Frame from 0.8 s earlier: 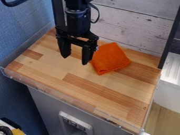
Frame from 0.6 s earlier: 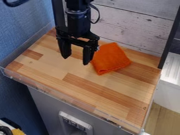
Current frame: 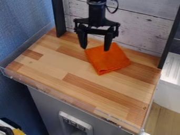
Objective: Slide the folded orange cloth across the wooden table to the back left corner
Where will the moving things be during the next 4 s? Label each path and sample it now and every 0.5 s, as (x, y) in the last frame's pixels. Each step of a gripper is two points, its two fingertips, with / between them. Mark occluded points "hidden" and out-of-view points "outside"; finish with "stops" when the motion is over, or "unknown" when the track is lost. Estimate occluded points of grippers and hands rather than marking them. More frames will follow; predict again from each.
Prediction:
folded orange cloth: (108, 58) (108, 58) (108, 58) (108, 58) (108, 58) (105, 57) (102, 55) (92, 51) (77, 44)
black robot gripper: (84, 49)/(106, 51) (94, 42)/(116, 43) (104, 37)/(121, 36) (114, 48)/(120, 47) (117, 56)/(120, 56) (112, 58)/(115, 58) (107, 60)/(111, 60) (95, 57)/(98, 57) (78, 51)/(81, 52)

